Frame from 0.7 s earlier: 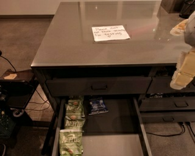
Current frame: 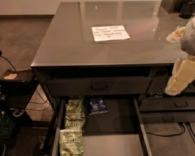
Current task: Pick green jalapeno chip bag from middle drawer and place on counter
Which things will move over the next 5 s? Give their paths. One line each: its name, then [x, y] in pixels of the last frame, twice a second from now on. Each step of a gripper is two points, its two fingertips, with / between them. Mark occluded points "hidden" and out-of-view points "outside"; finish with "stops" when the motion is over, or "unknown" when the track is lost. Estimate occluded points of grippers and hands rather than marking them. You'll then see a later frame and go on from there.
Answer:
robot gripper: [167, 39]/[168, 93] [149, 59]/[146, 112] [132, 77]/[127, 126] [121, 89]/[115, 135] [119, 92]/[114, 137] [109, 98]/[106, 138] [97, 107]/[97, 144] [92, 113]/[91, 148] [91, 115]/[91, 148] [89, 118]/[89, 148] [84, 123]/[84, 148]

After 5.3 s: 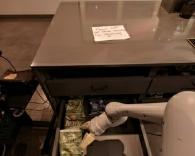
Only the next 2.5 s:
green jalapeno chip bag: [71, 144] [71, 144] [70, 145] [69, 146] [68, 146] [84, 135]
robot gripper: [80, 127]/[81, 147] [78, 130]/[77, 147] [75, 133]/[73, 145] [73, 135]/[71, 144] [73, 136]/[71, 142] [89, 124]/[87, 130]

